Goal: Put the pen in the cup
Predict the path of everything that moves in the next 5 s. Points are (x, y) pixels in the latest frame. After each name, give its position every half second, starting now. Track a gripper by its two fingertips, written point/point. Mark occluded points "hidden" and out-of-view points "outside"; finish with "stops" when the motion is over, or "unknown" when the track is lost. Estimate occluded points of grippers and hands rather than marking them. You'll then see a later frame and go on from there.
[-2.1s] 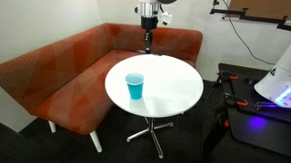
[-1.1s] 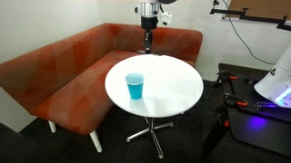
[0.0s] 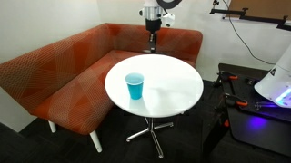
black pen: (155, 52) (156, 59) (156, 59) (155, 72) (154, 76) stops
gripper: (153, 52)/(153, 53) (154, 59)/(154, 59) (154, 59)/(154, 60) (155, 58)/(154, 61) (156, 54)/(154, 61) (158, 53)/(156, 60) (159, 54)/(156, 61) (160, 59)/(158, 67) (161, 64)/(159, 72) (159, 64)/(157, 72) (157, 66)/(155, 74)

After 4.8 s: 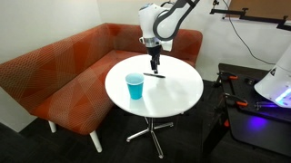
black pen: (154, 76) (154, 76) (154, 75) (154, 75) (155, 74) (159, 65) (160, 54) (159, 48) (159, 46) (154, 49) (146, 52)
gripper: (158, 65)/(156, 73) (155, 67)/(154, 76) (155, 71)/(153, 77) (153, 74)/(153, 75) (154, 74)/(154, 74) (159, 65)/(159, 66) (159, 54)/(159, 55) (158, 46)/(157, 47) (158, 45)/(158, 46) (152, 48)/(152, 49) (145, 52)/(145, 53)

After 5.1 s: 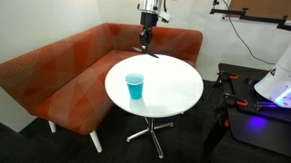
black pen: (145, 53) (138, 52) (129, 52) (125, 52) (119, 49) (115, 48) (119, 50) (123, 53) (125, 57) (127, 62) (128, 65)
gripper: (144, 52)/(144, 53) (138, 52)/(137, 53) (128, 52)/(128, 51) (124, 52)/(123, 52) (119, 49)/(119, 49) (113, 48)/(112, 48) (114, 50)/(114, 50) (124, 53)/(126, 53) (127, 61)/(129, 61) (127, 65)/(129, 65) (128, 66)/(130, 66)

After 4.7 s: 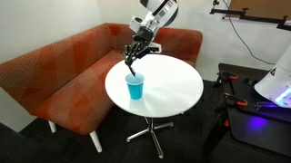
black pen: (128, 63) (128, 66) (128, 68) (129, 73) (132, 83) (133, 89) stops
gripper: (127, 65)/(129, 65) (129, 67)/(130, 68) (128, 69)/(130, 70) (127, 71)/(129, 72) (124, 70)/(133, 72) (121, 65)/(138, 69) (120, 53)/(138, 58) (116, 37)/(127, 43) (123, 32)/(126, 38) (136, 43)/(135, 46) (147, 50)/(144, 52)

